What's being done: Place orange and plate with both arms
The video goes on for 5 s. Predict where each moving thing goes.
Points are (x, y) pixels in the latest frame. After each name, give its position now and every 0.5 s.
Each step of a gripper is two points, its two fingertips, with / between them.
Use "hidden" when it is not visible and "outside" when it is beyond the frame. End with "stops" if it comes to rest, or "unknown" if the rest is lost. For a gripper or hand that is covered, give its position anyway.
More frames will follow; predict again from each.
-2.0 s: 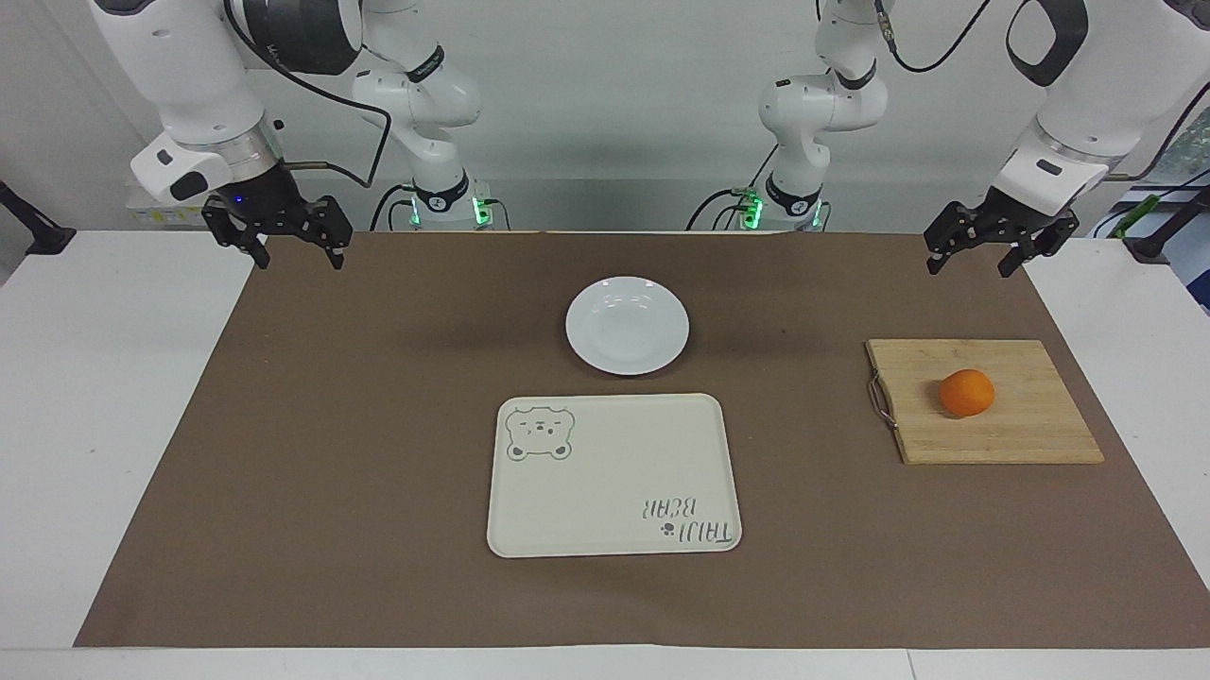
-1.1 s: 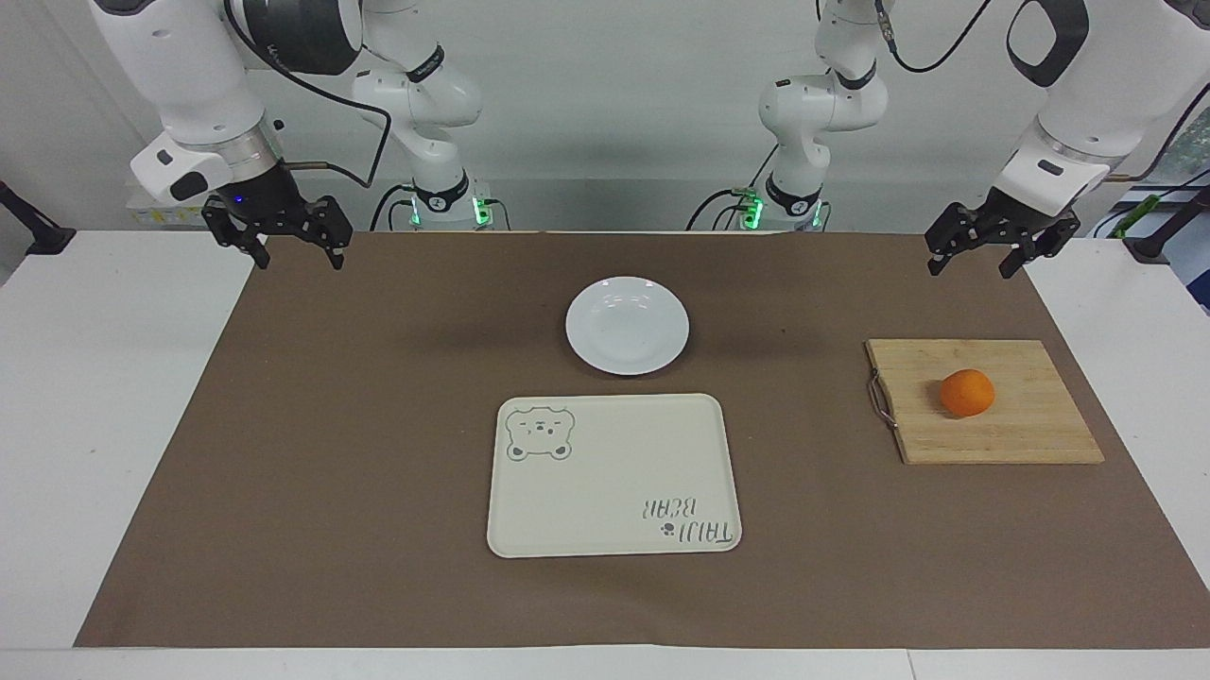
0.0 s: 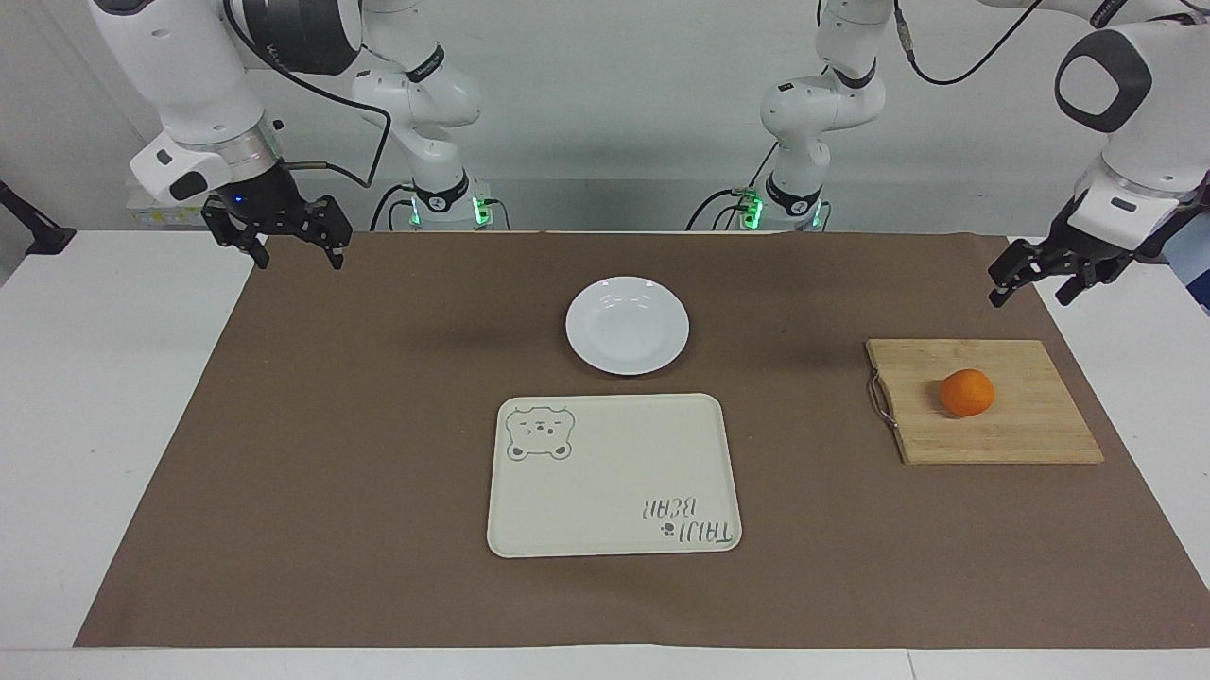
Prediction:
orange: (966, 393) (966, 393) (966, 393) (966, 393) (966, 393) (968, 392) (963, 383) (889, 349) (784, 309) (700, 303) (647, 307)
robot's left gripper: (1000, 300)/(1063, 297) (997, 354)/(1053, 349) (962, 382)/(1013, 378) (949, 403)/(998, 398) (945, 400)/(995, 398) (948, 398)/(991, 401) (947, 386)/(993, 391) (872, 349)/(918, 352) (764, 314)/(806, 310) (677, 305)/(717, 308) (618, 310)/(656, 316)
robot's right gripper: (267, 262)/(336, 263) (272, 261)/(338, 260) (327, 271)/(386, 259) (395, 282)/(442, 258) (452, 301)/(491, 274) (498, 317)/(533, 290) (521, 328)/(554, 303) (537, 333)/(570, 311) stops

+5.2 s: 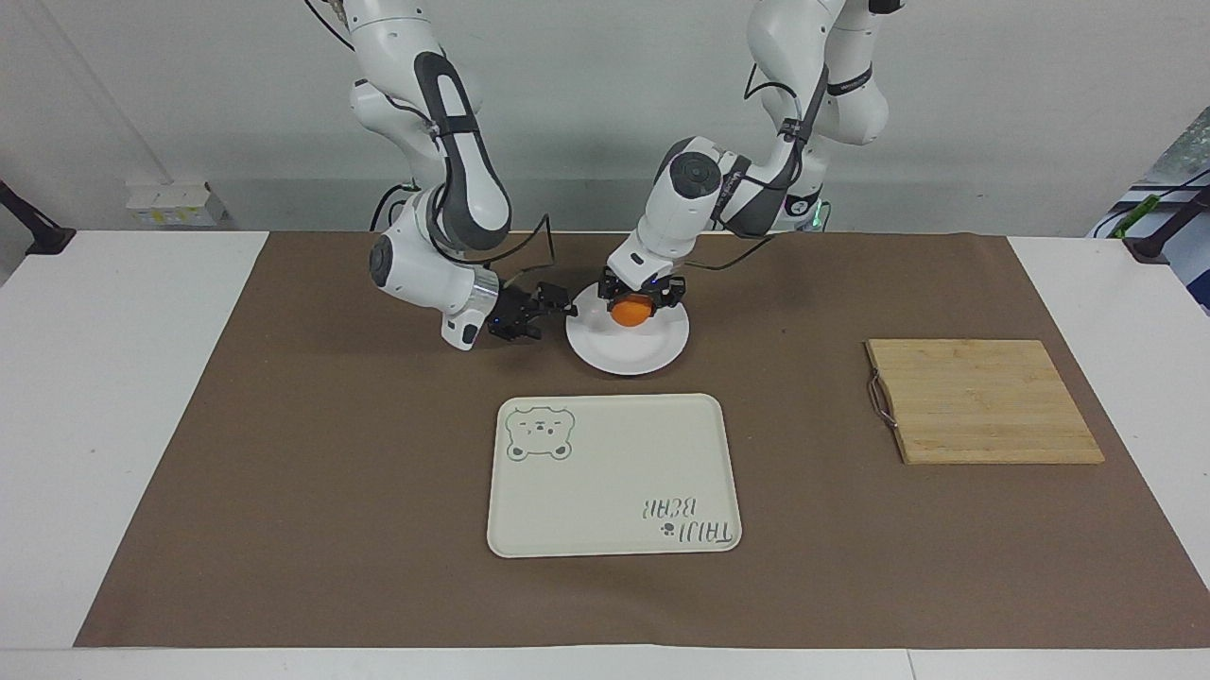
orange: (631, 308) (625, 314) (620, 314) (624, 312) (626, 310) (629, 310) (632, 310) (627, 309) (619, 324) (612, 363) (614, 409)
white plate: (628, 325) (628, 325) (628, 325) (628, 325) (628, 325) (631, 325) (631, 324) (622, 322) (616, 340) (613, 379) (613, 427)
robot's left gripper: (608, 312)/(646, 316) (603, 313)/(649, 317) (633, 304)/(681, 306) (752, 303)/(807, 297) (866, 288)/(928, 286) (920, 245)/(987, 244) (944, 250)/(1012, 249) (915, 246)/(979, 247) (908, 251)/(972, 256) (919, 262)/(984, 263) (922, 265)/(987, 266)
robot's right gripper: (541, 334)/(574, 313) (541, 334)/(574, 314) (541, 335)/(574, 316) (560, 330)/(594, 316) (566, 328)/(594, 316) (585, 319)/(589, 317) (587, 317)/(591, 316) (575, 313)/(578, 311) (573, 328)/(575, 326) (564, 364)/(566, 362) (563, 401)/(565, 399)

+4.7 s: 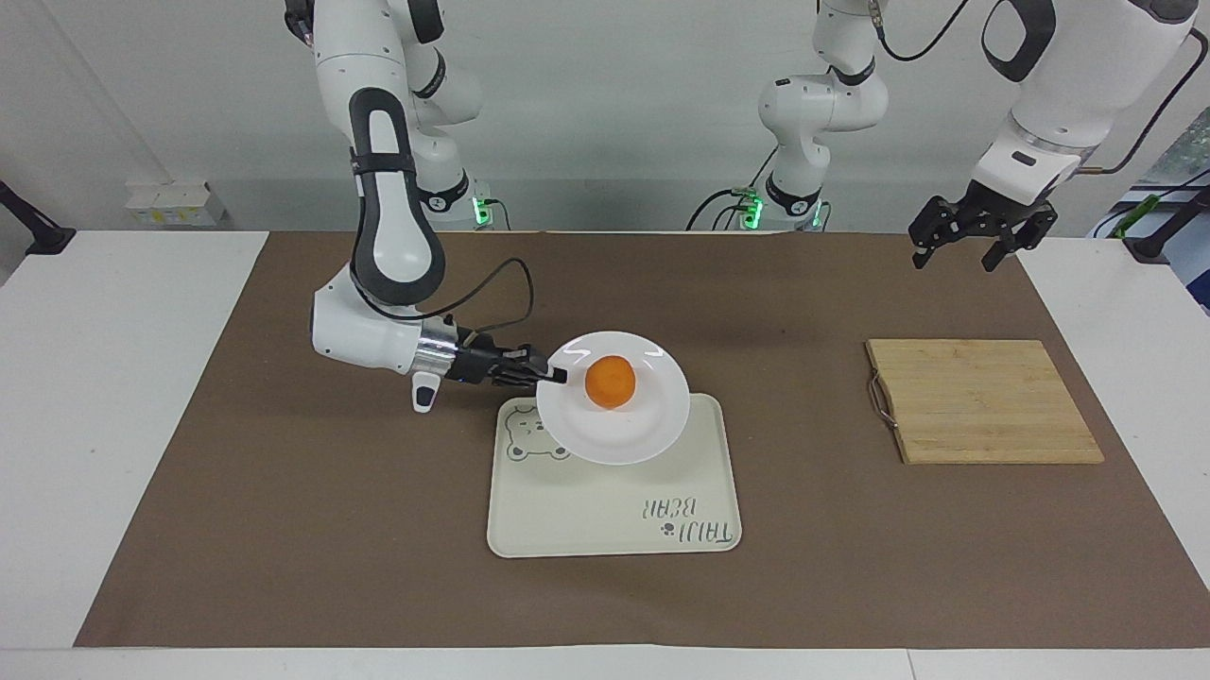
orange: (609, 382) (617, 424) (634, 449) (617, 448) stops
white plate: (613, 397) (613, 443) (629, 468) stops
robot's right gripper: (562, 378)/(565, 377) (564, 419)/(567, 418) (581, 444)/(583, 443) (509, 446)/(543, 433) (414, 450)/(466, 434) (326, 429)/(386, 422) (249, 352)/(317, 350) (248, 268)/(314, 272) (253, 255)/(318, 259) (249, 242)/(315, 245) (245, 242)/(313, 247)

